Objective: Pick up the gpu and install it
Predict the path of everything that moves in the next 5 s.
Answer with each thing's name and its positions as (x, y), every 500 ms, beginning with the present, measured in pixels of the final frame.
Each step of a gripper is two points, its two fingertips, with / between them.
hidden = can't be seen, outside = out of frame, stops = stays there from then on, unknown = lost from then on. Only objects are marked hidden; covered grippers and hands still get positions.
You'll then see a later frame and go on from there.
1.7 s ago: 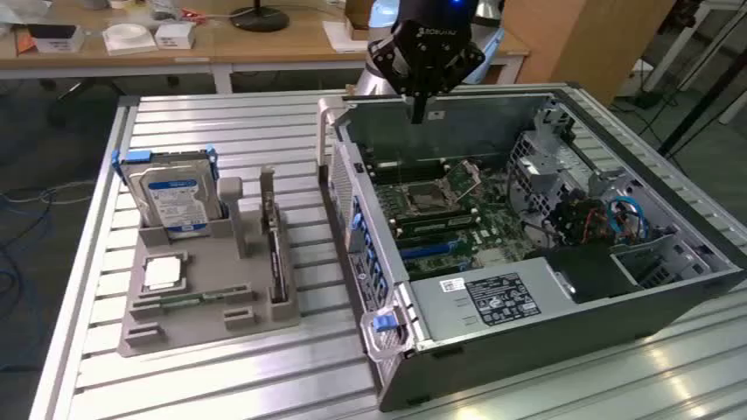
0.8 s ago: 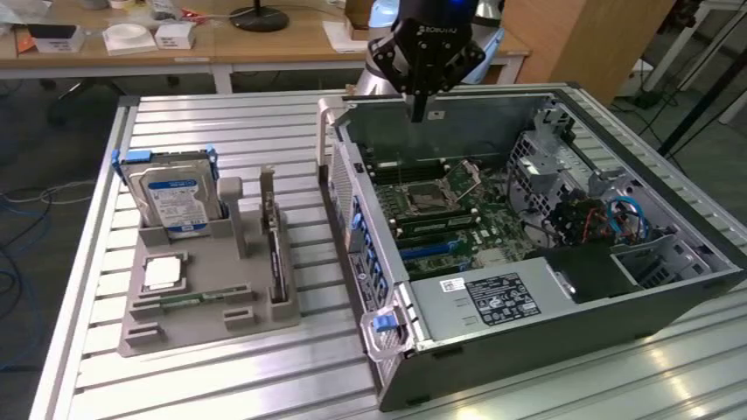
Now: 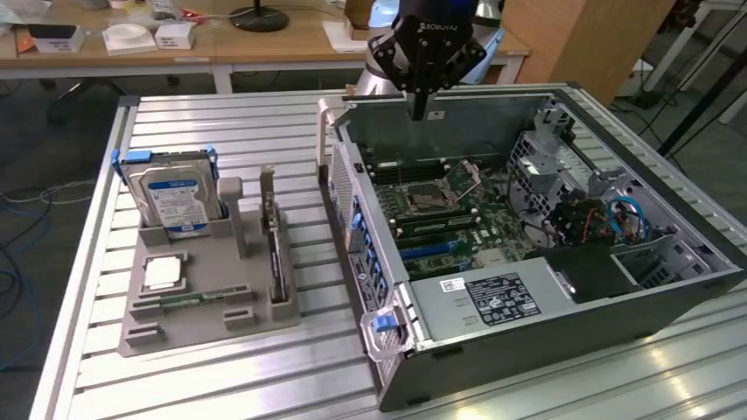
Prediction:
gripper: (414, 116)/(413, 116) (412, 116)/(412, 116) (409, 117)/(408, 117) (405, 117)/(405, 117) (403, 117)/(402, 117) (401, 117)/(400, 117) (399, 117)/(399, 117) (398, 117)/(397, 117) stops

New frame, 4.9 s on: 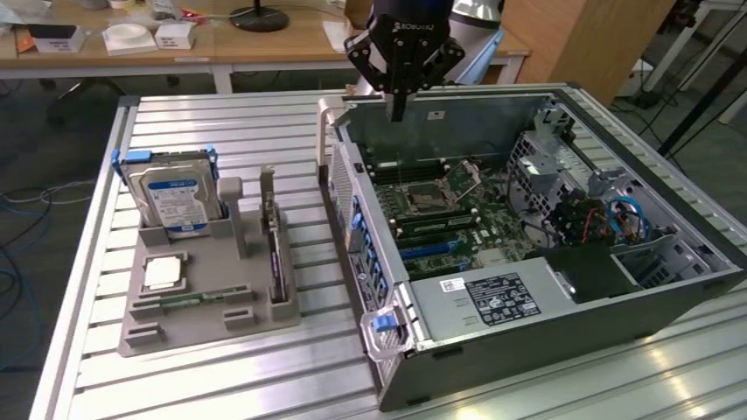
gripper: (393, 118)/(393, 118) (391, 118)/(391, 118) (389, 118)/(389, 118) (387, 118)/(387, 118) (385, 118)/(384, 118) (381, 118)/(381, 118) (378, 119)/(377, 119) (375, 119)/(374, 119) (371, 119)/(371, 119) (368, 120)/(368, 120) (365, 120)/(364, 120)

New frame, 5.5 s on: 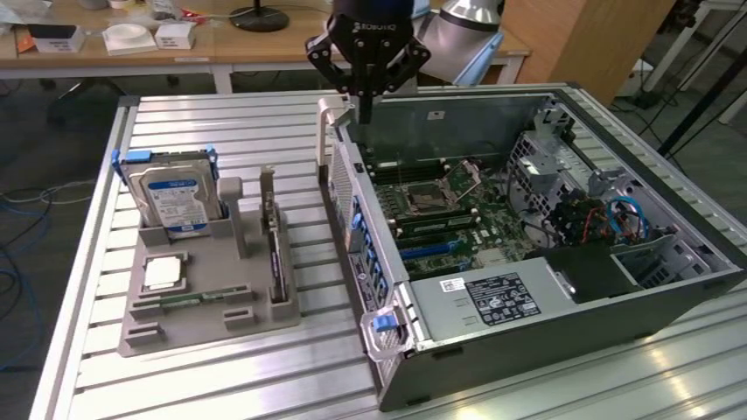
gripper: (361, 120)/(361, 120) (358, 120)/(358, 120) (354, 121)/(354, 121) (351, 121)/(350, 121) (347, 121)/(347, 121) (344, 122)/(344, 122) (341, 122)/(341, 122) (338, 122)/(338, 122) (334, 122)/(334, 122) (330, 123)/(329, 123) (325, 123)/(325, 123)

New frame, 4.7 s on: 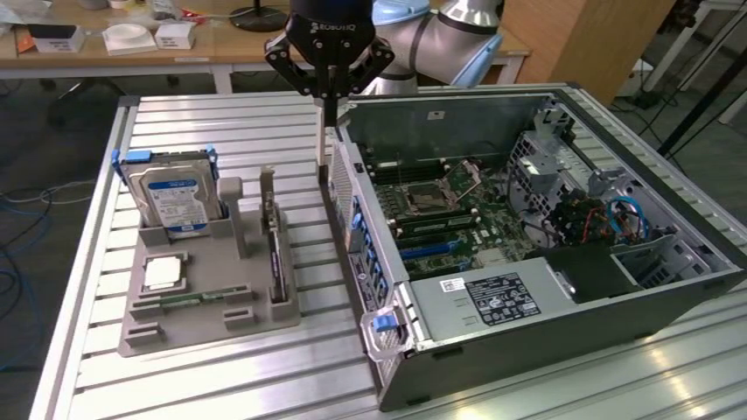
gripper: (328, 123)/(328, 123) (323, 123)/(322, 123) (317, 124)/(316, 124) (311, 125)/(310, 125) (304, 126)/(303, 126) (295, 126)/(295, 126) (286, 127)/(286, 127) (279, 127)/(278, 127) (271, 128)/(270, 128) (264, 128)/(263, 128) (260, 129)/(259, 129)

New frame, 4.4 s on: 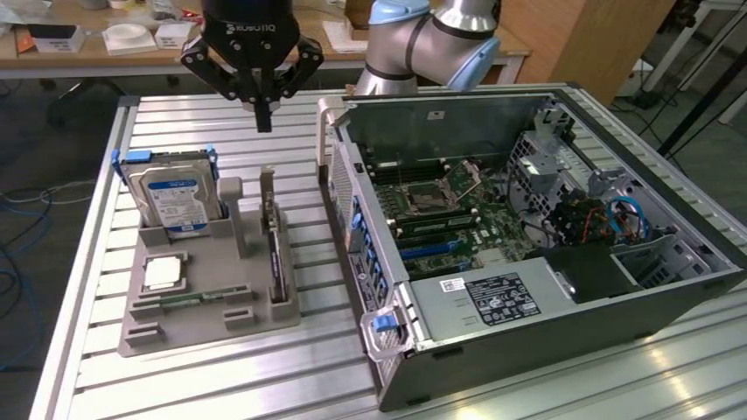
gripper: (265, 128)/(264, 128) (260, 129)/(259, 129) (260, 129)/(259, 129) (260, 129)/(259, 129) (261, 129)/(257, 129) (271, 128)/(247, 129) (277, 127)/(241, 128) stops

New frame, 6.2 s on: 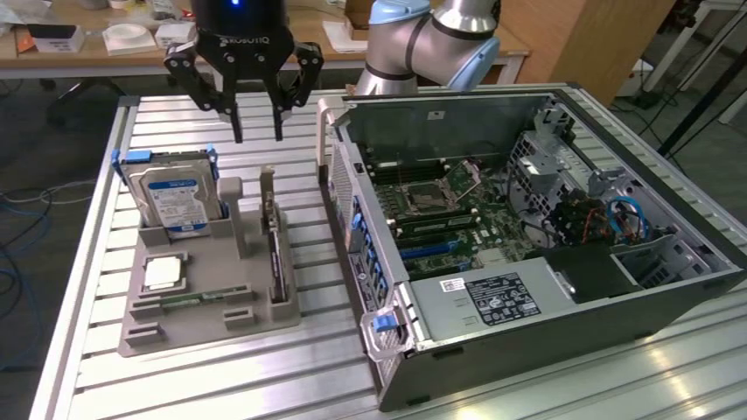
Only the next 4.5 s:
gripper: (276, 137)/(240, 139) (274, 139)/(238, 141) (274, 140)/(238, 141) (274, 140)/(238, 141) (274, 140)/(238, 142) (274, 144)/(238, 146) (274, 151)/(240, 153) (275, 157)/(240, 159) stops

